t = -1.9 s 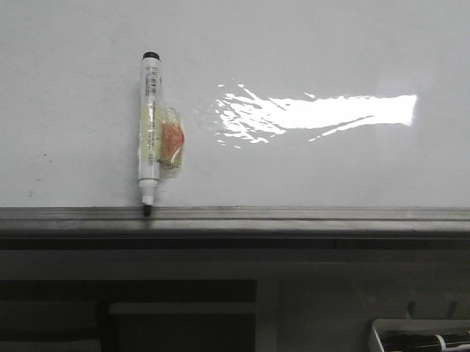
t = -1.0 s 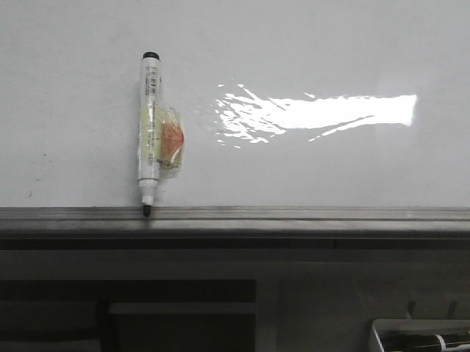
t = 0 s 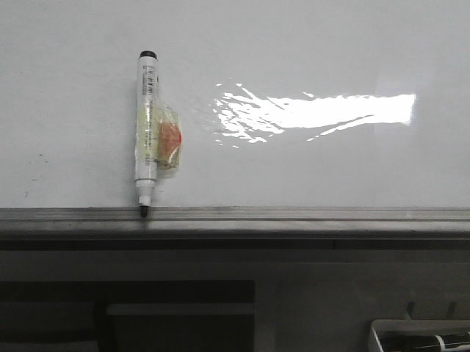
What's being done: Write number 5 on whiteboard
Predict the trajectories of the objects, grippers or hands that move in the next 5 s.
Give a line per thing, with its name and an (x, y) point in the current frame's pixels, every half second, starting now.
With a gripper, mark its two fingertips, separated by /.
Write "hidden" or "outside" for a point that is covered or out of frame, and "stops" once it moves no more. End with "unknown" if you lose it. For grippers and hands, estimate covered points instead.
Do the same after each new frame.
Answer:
white marker with taped red magnet: (151, 133) (151, 133) (151, 133) (151, 133) (171, 77) (207, 108) (207, 109) (207, 109) (205, 113) (233, 83) (292, 29)
robot's left gripper: outside outside (88, 137)/(128, 121) (128, 176)/(163, 167) (165, 122)/(173, 124) (165, 158)/(162, 173) (164, 158)/(161, 173) (165, 157)/(162, 171) (164, 156)/(159, 178) outside outside
robot's right gripper: outside outside outside outside outside outside (213, 59)/(263, 38) (215, 75)/(239, 67) (220, 79)/(233, 75) (266, 54)/(276, 53) outside

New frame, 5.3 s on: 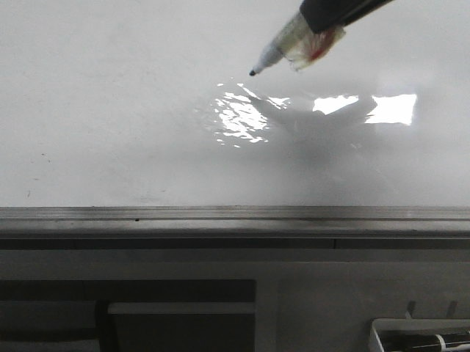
white marker with taped red magnet: (313, 23) (300, 30) (294, 66) (288, 102) (285, 118) (291, 48) (299, 24) (331, 20) hidden (210, 48) (205, 56)
robot's left gripper: outside outside outside outside outside outside outside outside outside outside (126, 95)/(125, 130)
robot's right gripper: outside (319, 4)/(329, 3) (315, 37)/(325, 36) (339, 66)/(350, 64) (294, 30)/(305, 29) outside outside outside outside outside (228, 20)/(237, 11)

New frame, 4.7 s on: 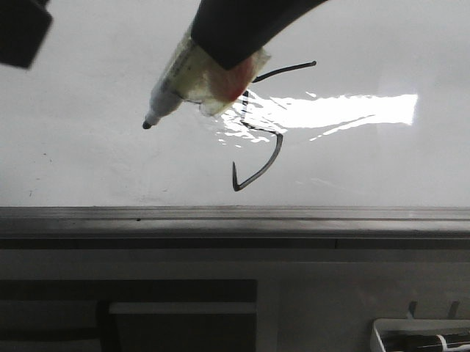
white marker with taped red magnet: (210, 48) (201, 61) (192, 75) (184, 88) (173, 72) (162, 56) (167, 72) (162, 83) stops
robot's left gripper: (55, 28)/(49, 52) (136, 87)/(139, 120) (140, 102)/(142, 126) (149, 142)/(148, 157) (153, 143)/(153, 154) (156, 105)/(165, 104) (166, 133)/(176, 131) (160, 133)/(186, 126) (148, 117)/(202, 96) outside outside
robot's right gripper: outside (218, 18)/(228, 8) (194, 15)/(203, 4) (195, 20)/(204, 9) (211, 16)/outside outside stops

